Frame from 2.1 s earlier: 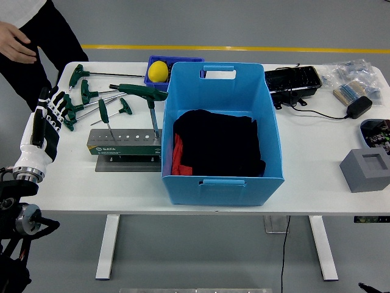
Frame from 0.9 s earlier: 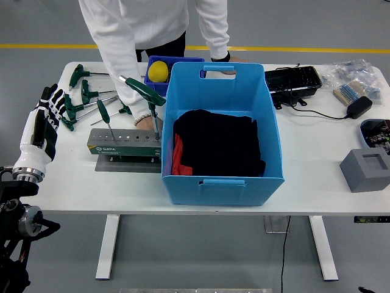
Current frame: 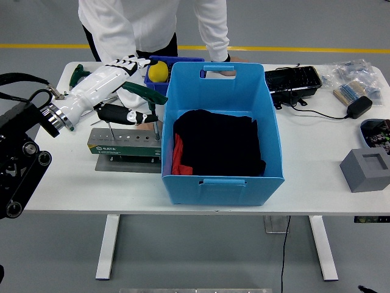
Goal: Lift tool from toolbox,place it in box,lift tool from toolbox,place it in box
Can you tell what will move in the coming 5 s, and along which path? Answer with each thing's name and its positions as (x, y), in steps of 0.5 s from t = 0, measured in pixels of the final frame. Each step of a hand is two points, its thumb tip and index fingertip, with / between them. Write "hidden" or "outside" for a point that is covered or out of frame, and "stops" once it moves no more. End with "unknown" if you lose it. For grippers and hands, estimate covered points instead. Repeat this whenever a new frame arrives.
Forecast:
large green T-handle hex key: (146, 107) (146, 107) (146, 107) (146, 107) (146, 107) (146, 107) (146, 107) (146, 106) (148, 106) (149, 106) (152, 99)
left robot hand: (157, 118)/(156, 62) (169, 120)/(178, 70) (166, 120)/(168, 87) (169, 120)/(164, 93) (166, 118)/(158, 90) (166, 115)/(154, 89) (167, 115)/(153, 90) (168, 115)/(152, 89) (168, 112)/(153, 87) (169, 109)/(155, 86) (170, 98)/(156, 76)

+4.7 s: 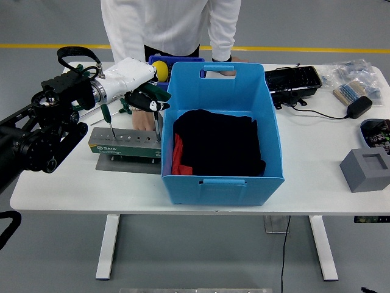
large green T-handle hex key: (150, 104) (153, 96) (154, 77) (163, 61) (202, 72) (224, 125) (228, 142) (229, 139) (210, 137) (196, 142) (196, 142)
left robot hand: (169, 106)/(155, 85) (170, 93)/(157, 71) (172, 72)/(159, 47) (181, 54)/(168, 26) (221, 63)/(208, 32) (236, 122)/(233, 96) (232, 145)/(238, 120) (239, 146)/(247, 119) (255, 145)/(261, 119) (257, 136)/(262, 113) (225, 118)/(226, 97)
right robot hand: (361, 288)/(379, 292) (362, 286)/(379, 292) (362, 286)/(379, 292) (363, 285)/(379, 292) (363, 286)/(379, 292) (363, 286)/(378, 292) (363, 282)/(374, 292) (363, 278)/(370, 290) (364, 274)/(370, 286) (365, 274)/(371, 287) (364, 282)/(374, 292)
human hand on the left: (158, 128)/(150, 137) (158, 125)/(149, 133) (156, 124)/(149, 132) (151, 125)/(144, 131) (132, 127)/(122, 132) (128, 126)/(118, 132) (127, 126)/(117, 132) (127, 126)/(117, 132) (127, 126)/(117, 132) (128, 126)/(118, 132) (132, 127)/(121, 132)
human hand on the right: (224, 74)/(248, 64) (224, 74)/(248, 64) (224, 71)/(248, 64) (224, 69)/(248, 64) (224, 69)/(248, 64) (224, 69)/(248, 64) (224, 69)/(248, 64) (224, 69)/(248, 64) (228, 67)/(249, 64) (237, 61)/(255, 65) (209, 59)/(214, 65)

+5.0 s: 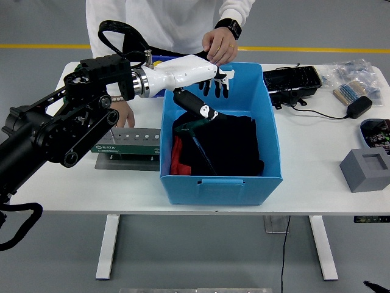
small green T-handle hex key: (107, 116) (105, 117) (106, 117) (107, 117) (107, 118) (108, 121) (108, 124) (108, 124) (110, 122) (112, 118) (114, 110)
left robot hand: (225, 118)/(226, 97) (169, 108)/(166, 87) (137, 128)/(137, 108) (119, 137)/(118, 118) (117, 139)/(112, 122) (116, 143)/(108, 126) (116, 146)/(105, 128) (117, 145)/(105, 126) (119, 137)/(106, 119) (123, 126)/(108, 108) (128, 120)/(112, 101)
human hand on the right: (209, 59)/(214, 65) (238, 54)/(251, 57) (235, 63)/(256, 61) (235, 66)/(258, 63) stops

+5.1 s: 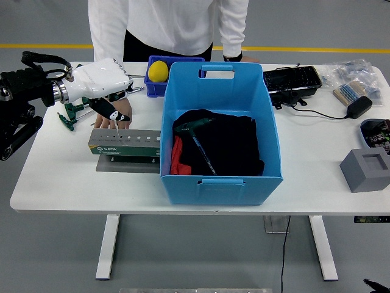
small green T-handle hex key: (115, 109) (124, 95) (142, 82) (175, 84) (207, 112) (237, 146) (257, 170) (261, 177) stops
left robot hand: (129, 119)/(113, 100) (141, 101)/(119, 81) (161, 83)/(133, 64) (195, 82)/(164, 64) (222, 107)/(197, 89) (240, 133)/(233, 110) (250, 122)/(251, 96) (199, 74)/(195, 55) (127, 57)/(131, 54) (89, 67)/(106, 71) (78, 72)/(101, 76)
right robot hand: (364, 280)/(371, 292) (363, 283)/(373, 292) (363, 284)/(373, 292) (362, 282)/(371, 292) (363, 278)/(369, 291) (364, 272)/(370, 285) (364, 274)/(370, 286) (364, 279)/(371, 291) (363, 282)/(372, 292) stops
human hand on the left: (128, 129)/(121, 133) (105, 69)/(98, 72) (92, 27)/(85, 28) (91, 17)/(85, 16) outside outside outside outside outside outside outside
human hand on the right: (235, 66)/(258, 63) (235, 66)/(258, 63) (235, 64)/(256, 63) (207, 51)/(222, 54) (138, 29)/(144, 32) outside outside outside outside outside outside

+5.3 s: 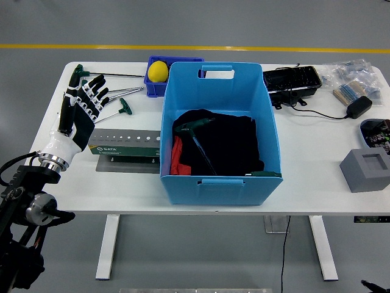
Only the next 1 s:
left robot hand: (77, 74)/(102, 76) (77, 78)/(100, 78) (76, 83)/(98, 82)

